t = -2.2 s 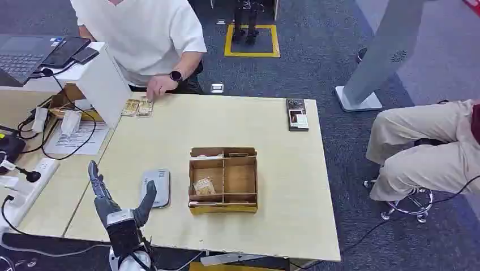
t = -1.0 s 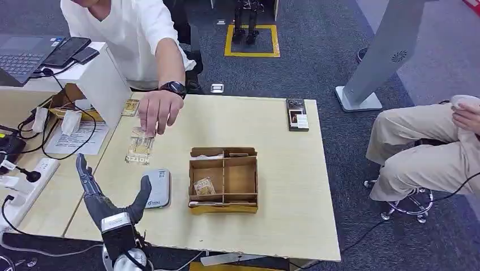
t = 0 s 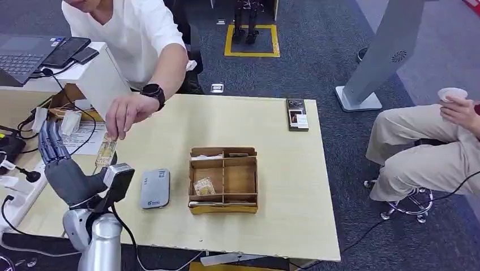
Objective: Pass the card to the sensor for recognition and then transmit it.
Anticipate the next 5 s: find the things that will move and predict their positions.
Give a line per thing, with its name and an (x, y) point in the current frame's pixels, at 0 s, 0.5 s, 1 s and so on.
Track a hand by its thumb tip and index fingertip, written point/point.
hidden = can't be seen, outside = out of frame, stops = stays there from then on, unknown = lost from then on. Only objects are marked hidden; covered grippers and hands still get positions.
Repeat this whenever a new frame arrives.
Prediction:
gold printed card: (107, 150) (98, 147) (90, 144) (87, 142) (87, 142) (89, 145) (92, 158) (97, 175) (107, 188) (114, 193) (115, 193)
grey card reader: (155, 188) (155, 188) (155, 188) (155, 188) (155, 188) (155, 188) (155, 188) (155, 188) (153, 188) (143, 188) (139, 189)
white handheld device: (452, 95) (452, 96) (451, 96) (452, 102) (455, 112) (455, 134) (449, 148) (443, 158) (441, 155) (441, 153) (443, 149)
left robot hand: (113, 153)/(55, 122) (103, 150)/(65, 131) (93, 147)/(75, 139) (89, 145)/(80, 143) (90, 145)/(81, 142) (92, 147)/(83, 143) (94, 161)/(86, 157) (98, 178)/(91, 173) (109, 192)/(101, 186) (116, 197)/(107, 190) (116, 198)/(109, 191)
human hand with watch on the left: (109, 132)/(113, 139) (105, 131)/(106, 137) (101, 129)/(99, 135) (89, 97)/(83, 111) (71, 44)/(62, 71) (76, 22)/(66, 44) (77, 22)/(67, 45) (83, 31)/(75, 54) (118, 79)/(116, 89) (135, 161)/(137, 174) (134, 162)/(133, 174)
human hand on the right: (447, 97)/(439, 103) (446, 98)/(439, 103) (446, 99)/(438, 104) (447, 106)/(439, 111) (450, 116)/(443, 121) (453, 137)/(448, 143) (449, 146)/(444, 155) (445, 151)/(439, 163) (444, 149)/(435, 160) (443, 146)/(434, 158) (445, 141)/(436, 153)

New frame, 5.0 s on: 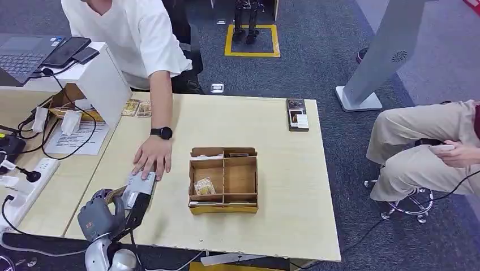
gold printed card: (115, 193) (114, 192) (125, 189) (135, 186) (147, 186) (158, 189) (164, 194) (153, 190) (128, 166) (137, 140) (156, 114)
white handheld device: (443, 149) (448, 131) (443, 136) (438, 141) (435, 142) (435, 143) (443, 134) (467, 95) (464, 79) stops
left robot hand: (116, 198)/(109, 191) (116, 197)/(109, 189) (126, 194)/(119, 186) (135, 191)/(130, 183) (148, 192)/(144, 185) (161, 194)/(157, 187) (166, 198)/(161, 191) (155, 193)/(148, 187) (132, 169)/(121, 167) (141, 149)/(121, 144) (159, 144)/(109, 126)
human hand with watch on the left: (134, 162)/(133, 174) (134, 162)/(133, 174) (135, 163)/(134, 175) (136, 163)/(135, 176) (136, 164)/(136, 176) (137, 164)/(137, 176) (139, 163)/(139, 174) (137, 155)/(144, 164) (127, 137)/(145, 147) (148, 130)/(147, 138) (155, 111)/(154, 117)
human hand on the right: (445, 141)/(436, 153) (454, 127)/(438, 135) (449, 131)/(435, 140) (444, 136)/(431, 145) (442, 138)/(429, 147) (441, 138)/(427, 147) (449, 129)/(435, 138) (474, 92)/(457, 99) (473, 75)/(453, 81) (470, 71)/(449, 78) (473, 77)/(454, 82)

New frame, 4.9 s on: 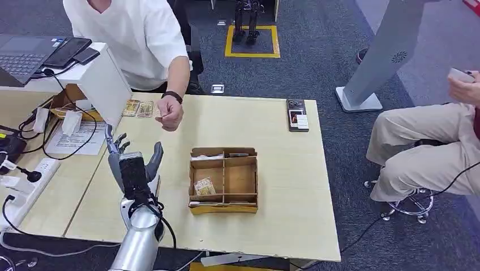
gold printed card: (161, 115) (137, 110) (137, 113) (140, 111) (143, 109) stops
left robot hand: (158, 144)/(109, 126) (160, 144)/(109, 128) (164, 164)/(108, 138) (188, 189)/(137, 144) (225, 215)/(189, 148) (241, 225)/(227, 173) (241, 219)/(245, 176) (238, 214)/(254, 176) (238, 214)/(257, 180) (234, 214)/(254, 182) (232, 213)/(251, 185)
human hand with watch on the left: (162, 113)/(157, 119) (128, 104)/(138, 109) (125, 109)/(129, 116) (129, 104)/(130, 116) (135, 99)/(136, 112) (140, 108)/(143, 117) (141, 110)/(145, 118) (141, 110)/(145, 118) (141, 111)/(145, 118) (141, 111)/(145, 119) (136, 99)/(139, 107)
human hand on the right: (472, 73)/(449, 78) (479, 95)/(474, 100) outside outside outside outside outside outside outside outside outside

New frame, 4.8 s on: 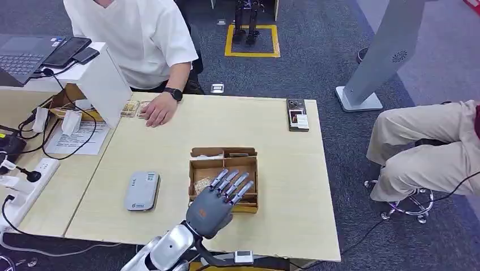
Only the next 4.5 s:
gold printed card: (237, 204) (237, 204) (237, 204) (237, 204) (235, 208) (235, 205) (235, 192) (207, 168) (173, 141) (155, 139)
white handheld device: hidden hidden hidden hidden hidden hidden hidden (471, 74) (449, 85) (443, 87)
left robot hand: (232, 213)/(252, 183) (231, 212)/(249, 187) (231, 211)/(245, 192) (231, 210)/(240, 201) (231, 211)/(237, 204) (230, 207)/(235, 201) (224, 193)/(228, 187) (195, 172)/(193, 164) (164, 145)/(158, 137) (149, 143)/(143, 135)
human hand with watch on the left: (141, 112)/(145, 119) (129, 81)/(130, 89) (116, 50)/(116, 59) (120, 45)/(119, 54) (152, 100)/(153, 106) (154, 99)/(155, 106) (164, 98)/(163, 105) (164, 104)/(172, 118) (153, 118)/(175, 134) (164, 133)/(165, 138)
human hand on the right: outside outside outside (479, 91)/(475, 99) outside outside outside (474, 75)/(463, 80) (460, 80)/(438, 89) (453, 82)/(433, 90)

